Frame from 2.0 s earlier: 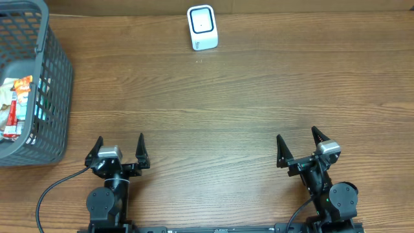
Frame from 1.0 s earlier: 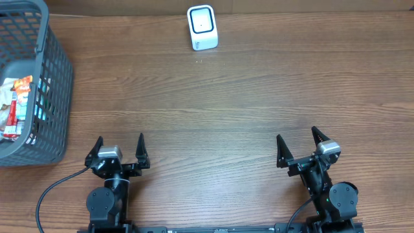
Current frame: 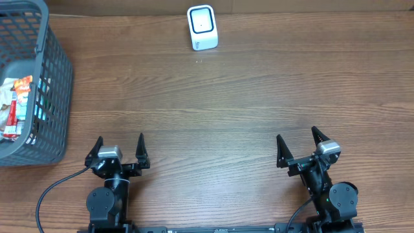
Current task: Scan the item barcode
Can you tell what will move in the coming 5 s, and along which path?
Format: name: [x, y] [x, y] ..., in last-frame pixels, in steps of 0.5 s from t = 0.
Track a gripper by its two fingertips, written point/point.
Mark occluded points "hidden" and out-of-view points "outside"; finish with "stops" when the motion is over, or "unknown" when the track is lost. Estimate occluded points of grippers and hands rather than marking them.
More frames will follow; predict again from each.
left gripper: [100, 137]/[142, 133] [100, 137]/[142, 133] [103, 136]/[144, 134] [106, 132]/[151, 139] [71, 131]/[131, 141] [19, 96]/[100, 98] [3, 50]/[79, 45] [0, 83]/[12, 69] [0, 92]/[11, 79] [2, 98]/[27, 88] [7, 98]/[34, 92]

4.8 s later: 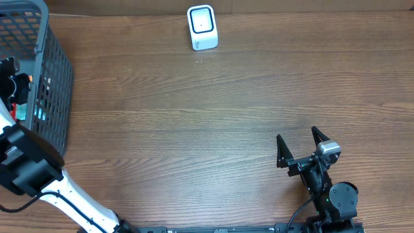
green-lidded jar: hidden hidden hidden hidden [8, 50] [92, 50] hidden hidden hidden hidden hidden
teal packet: [30, 101] [30, 101] [29, 100] [17, 85] [5, 63] [76, 54] [157, 61] [201, 81] [236, 103] [259, 120] [261, 123]
small orange pack: [24, 89] [24, 89] hidden hidden hidden [78, 39] [153, 47] hidden hidden hidden hidden
left gripper: [5, 98]/[34, 93] [10, 96]/[34, 91] [12, 95]/[33, 90] [7, 80]/[19, 75] [0, 61]/[7, 57] [57, 56]/[88, 54] [141, 63]/[172, 64] [189, 81]/[216, 84] [226, 102]/[252, 105] [250, 117]/[274, 121] [249, 121]/[278, 126]

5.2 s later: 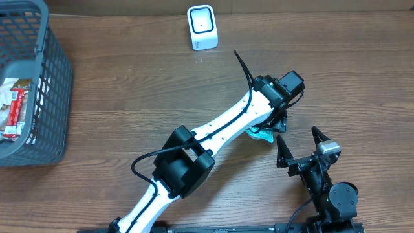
teal packet: [261, 124] [261, 124] [261, 124] [258, 115] [241, 108] [225, 121] [219, 135] stops
small orange pack: hidden hidden hidden hidden hidden hidden [214, 133] [214, 133] [204, 131] [199, 130] [197, 129]
left gripper: [248, 122]/[280, 127] [246, 116]/[286, 123] [251, 118]/[279, 123] [251, 111]/[273, 114] [235, 104]/[256, 107] [218, 113]/[240, 116] [211, 124]/[235, 127] [210, 124]/[236, 127] [200, 125]/[224, 128] [196, 125]/[219, 128] [194, 126]/[216, 130]

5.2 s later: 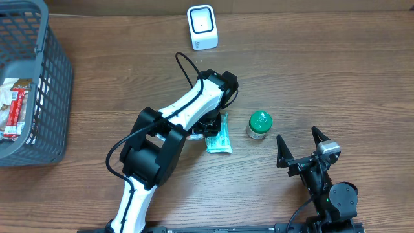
teal packet: [218, 134] [227, 136] [235, 137] stops
small orange pack: [195, 129] [203, 129] [210, 128] [209, 128] [209, 127] [209, 127] [209, 127] [210, 132] [212, 136] stops
left gripper: [193, 127]/[215, 131] [195, 128]/[221, 131] [197, 129]/[226, 131] [197, 120]/[223, 121] [197, 112]/[219, 111] [197, 108]/[220, 106] [197, 112]/[219, 109] [196, 116]/[220, 113] [189, 100]/[214, 98] [104, 42]/[147, 40] [17, 52]/[47, 41]

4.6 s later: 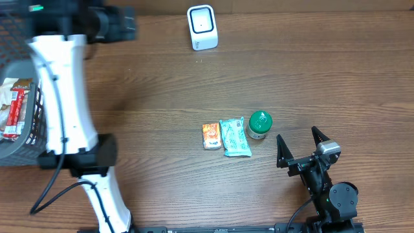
beige and brown snack pouch: [17, 110] [17, 110] [17, 110] [17, 110] [17, 110] [18, 111] [20, 112] [17, 109] [10, 98] [3, 87] [88, 96]
left gripper: [84, 29]/[131, 27] [0, 58]/[26, 44] [0, 80]/[15, 65] [0, 101]/[12, 87] [0, 112]/[25, 100] [3, 115]/[28, 106] [8, 115]/[27, 109] [8, 110]/[22, 105] [4, 97]/[12, 93] [0, 84]/[2, 80] [79, 95]/[90, 94]

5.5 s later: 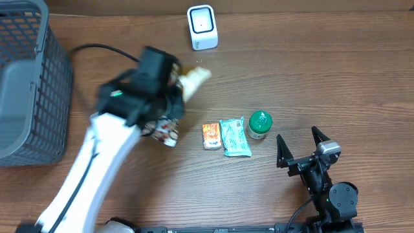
red stick packet: [168, 109] [170, 117] [173, 125] [175, 133] [172, 134] stops
beige and brown snack pouch: [173, 105] [173, 115] [172, 125] [171, 135] stops
left gripper: [157, 107]/[178, 109] [160, 116]/[180, 117] [162, 126]/[182, 125] [165, 135]/[184, 133] [157, 135]/[181, 133] [147, 124]/[174, 122] [113, 120]/[147, 108] [82, 119]/[122, 99] stops

